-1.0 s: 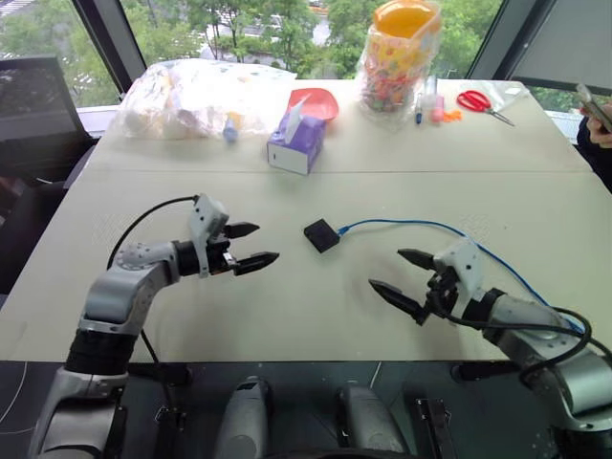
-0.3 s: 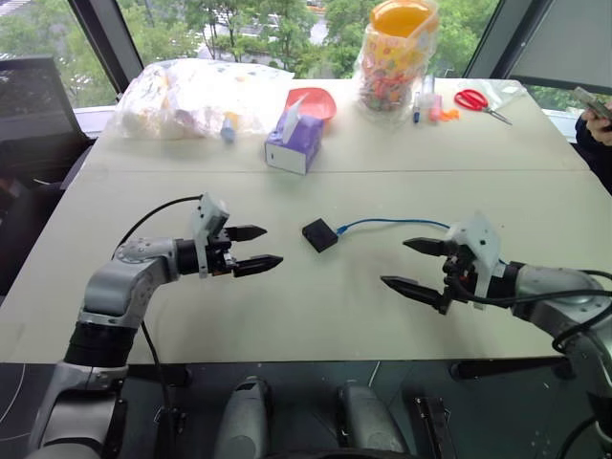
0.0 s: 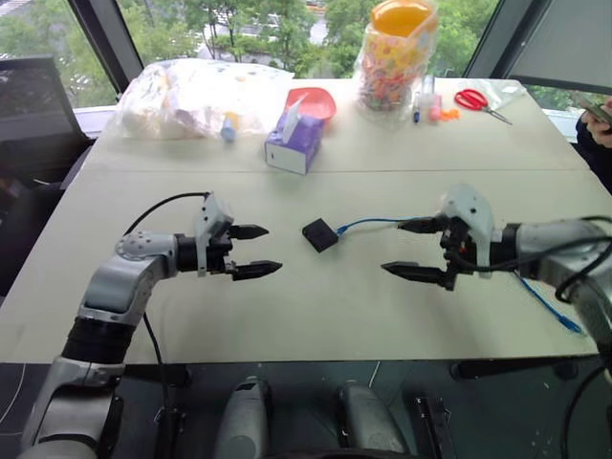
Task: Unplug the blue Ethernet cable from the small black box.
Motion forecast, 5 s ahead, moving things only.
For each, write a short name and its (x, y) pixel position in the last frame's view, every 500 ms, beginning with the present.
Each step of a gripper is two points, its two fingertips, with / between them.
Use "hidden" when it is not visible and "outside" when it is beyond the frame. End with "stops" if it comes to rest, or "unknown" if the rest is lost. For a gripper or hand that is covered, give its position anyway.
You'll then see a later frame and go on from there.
small black box: (320, 235) (320, 235) (320, 235) (308, 238) (323, 206) (308, 173) (302, 185) (300, 191) (298, 196) (297, 201) (301, 202)
blue Ethernet cable: (472, 243) (472, 243) (472, 243) (461, 236) (463, 232) (445, 228) (440, 235) (439, 239) (440, 244) (441, 249) (441, 250)
left gripper: (270, 231)/(283, 265) (268, 228)/(282, 262) (259, 233)/(278, 267) (253, 231)/(274, 264) (274, 208)/(295, 234) (294, 188)/(312, 208) (306, 180)/(318, 200) (308, 186)/(317, 198) (308, 194)/(315, 204) (308, 202)/(314, 209) (310, 203)/(316, 211)
right gripper: (397, 226)/(381, 266) (341, 207)/(341, 244) (343, 217)/(349, 245) (335, 230)/(338, 238) (349, 198)/(351, 203) (340, 171)/(339, 178) (334, 182)/(333, 189) (333, 188)/(332, 202) (335, 195)/(331, 221) (336, 201)/(331, 239) (329, 206)/(326, 225)

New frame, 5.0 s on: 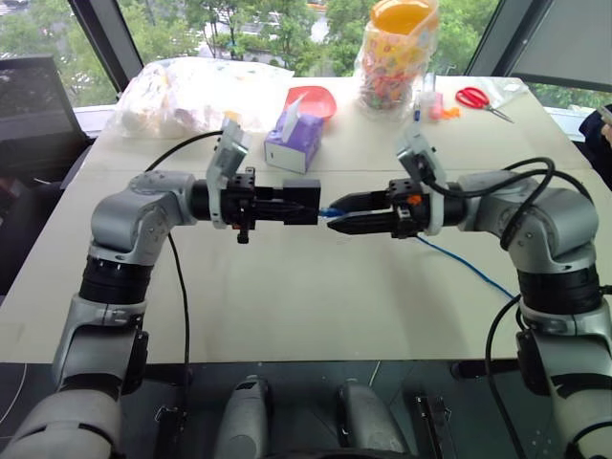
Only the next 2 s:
small black box: (301, 202) (303, 205) (302, 211) (296, 212) (327, 206)
blue Ethernet cable: (441, 250) (442, 255) (439, 261) (466, 259) (500, 254)
left gripper: (310, 203)/(316, 211) (305, 204)/(308, 212) (303, 209)/(305, 219) (297, 210)/(300, 221) (329, 205)/(334, 216)
right gripper: (329, 206)/(326, 225) (329, 212)/(323, 223) (328, 218)/(323, 228) (360, 213)/(357, 222) (414, 191)/(414, 200)

